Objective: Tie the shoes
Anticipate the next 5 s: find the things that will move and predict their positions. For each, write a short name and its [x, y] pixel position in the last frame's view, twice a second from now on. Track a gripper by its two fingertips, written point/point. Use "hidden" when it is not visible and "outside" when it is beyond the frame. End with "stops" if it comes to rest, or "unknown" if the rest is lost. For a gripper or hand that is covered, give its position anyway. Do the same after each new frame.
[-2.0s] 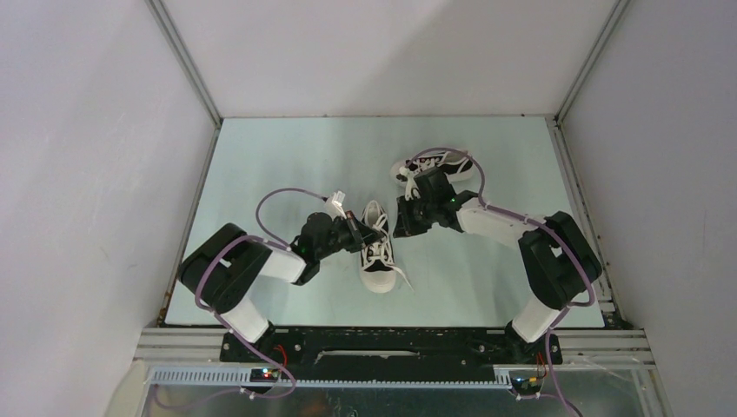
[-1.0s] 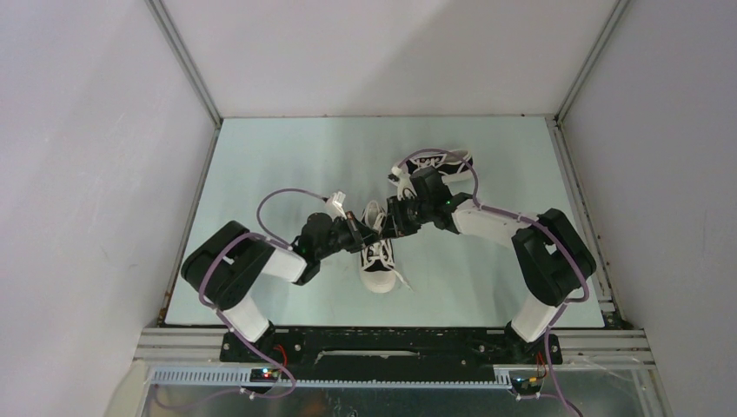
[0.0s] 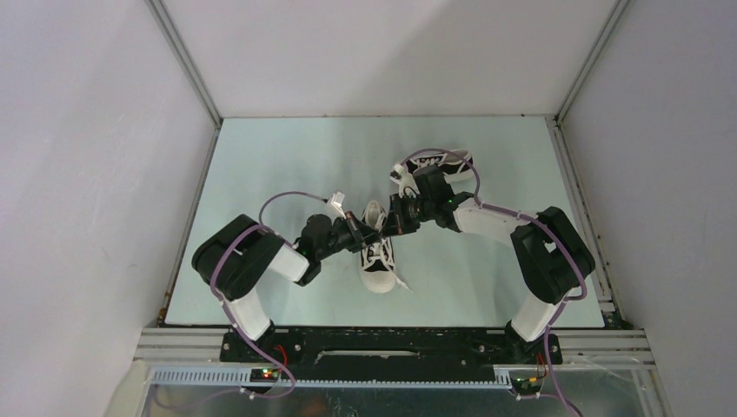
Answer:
robot's left gripper: [385, 233]/[385, 233] [387, 232]/[387, 232] [388, 231]/[388, 231] [388, 233]/[388, 233] [388, 233]/[388, 233] [388, 233]/[388, 233] [388, 232]/[388, 232] [388, 232]/[388, 232] [385, 233]/[385, 233] [372, 237]/[374, 236] [351, 223]/[366, 221]
robot's right gripper: [380, 235]/[380, 235] [374, 232]/[374, 232] [376, 234]/[376, 233] [384, 236]/[388, 235] [395, 229]/[400, 229] [392, 231]/[396, 232] [387, 234]/[390, 235] [385, 238]/[386, 238] stops

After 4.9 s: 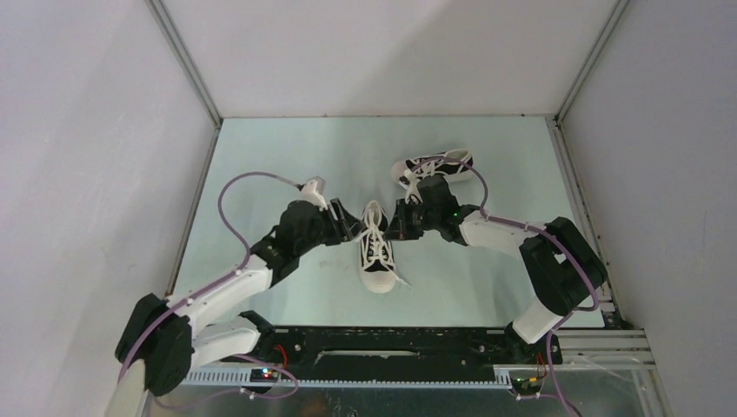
robot's left gripper: [350, 227]/[364, 224] [359, 217]/[374, 216] [374, 218]/[375, 218] [364, 234]/[364, 234] [365, 242]/[365, 242] [365, 241]/[365, 241] [357, 248]/[357, 248] [365, 240]/[365, 240] stops
robot's right gripper: [383, 237]/[383, 237] [383, 237]/[383, 237] [384, 237]/[384, 237] [390, 235]/[390, 235] [395, 247]/[395, 247] [400, 249]/[400, 249] [407, 249]/[407, 249] [403, 249]/[410, 246] [403, 244]/[410, 235] [395, 234]/[400, 221] [390, 239]/[393, 227]

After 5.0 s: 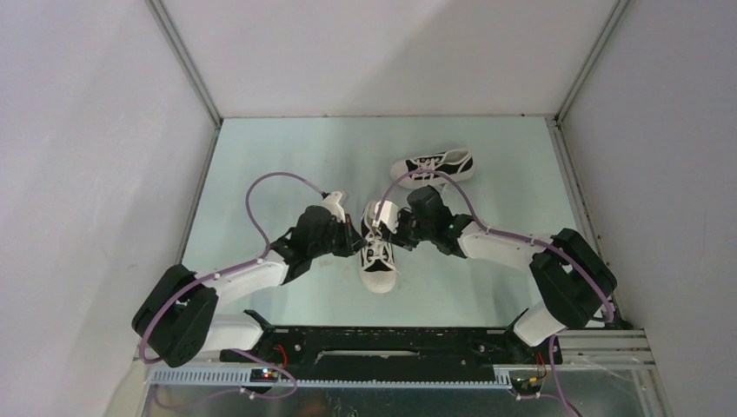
robot's left gripper: [366, 242]/[366, 242] [366, 243]/[366, 243] [366, 243]/[366, 243] [363, 245]/[363, 245] [361, 248]/[361, 248] [353, 244]/[353, 244] [344, 243]/[344, 243] [339, 252]/[339, 252] [347, 239]/[359, 244] [359, 240]/[370, 246] [363, 244]/[363, 244]
robot's right gripper: [390, 239]/[392, 227] [385, 241]/[385, 237] [390, 243]/[390, 243] [399, 238]/[399, 238] [410, 233]/[410, 233] [416, 234]/[416, 234] [420, 235]/[420, 235] [426, 239]/[426, 239] [412, 230]/[412, 230] stops

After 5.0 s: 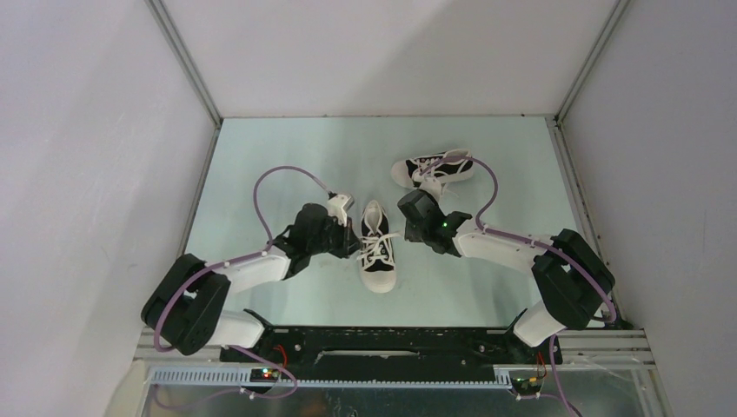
black and white sneaker: [378, 247] [378, 247] [378, 247] [378, 247] [378, 247] [378, 247] [378, 247] [378, 247] [377, 238] [375, 210] [366, 188]
robot's left gripper: [362, 244]/[362, 244] [353, 242]/[353, 242] [349, 246]/[349, 246] [346, 243]/[346, 243] [347, 243]/[347, 243] [331, 228]/[350, 228] [321, 230]/[350, 233] [351, 269]/[382, 276] [381, 295]/[408, 301] [360, 249]/[377, 248] [301, 200]/[332, 192]
robot's right gripper: [411, 229]/[411, 229] [416, 234]/[416, 234] [417, 241]/[417, 241] [420, 239]/[420, 239] [421, 239]/[421, 239] [406, 219]/[432, 221] [420, 218]/[449, 213] [452, 231]/[482, 228] [456, 240]/[485, 237] [457, 241]/[486, 238] [469, 223]/[502, 225]

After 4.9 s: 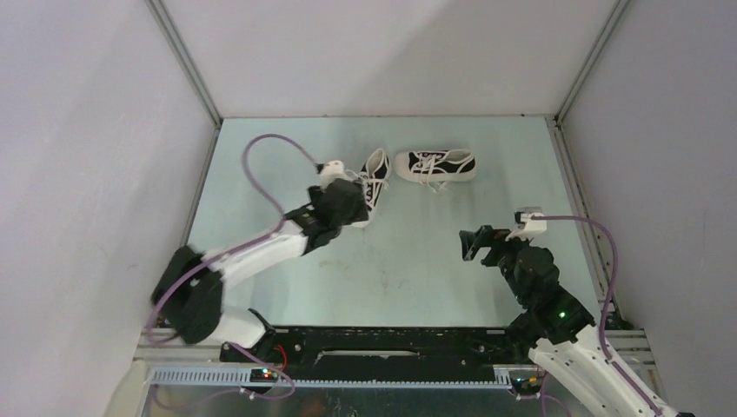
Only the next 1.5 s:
robot's left gripper: [332, 208]/[360, 204] [242, 221]/[274, 208] [229, 219]/[260, 208] [233, 207]/[264, 199]
robot's right gripper: [462, 231]/[494, 231] [502, 210]/[534, 220] [491, 211]/[523, 214] [491, 198]/[523, 200]

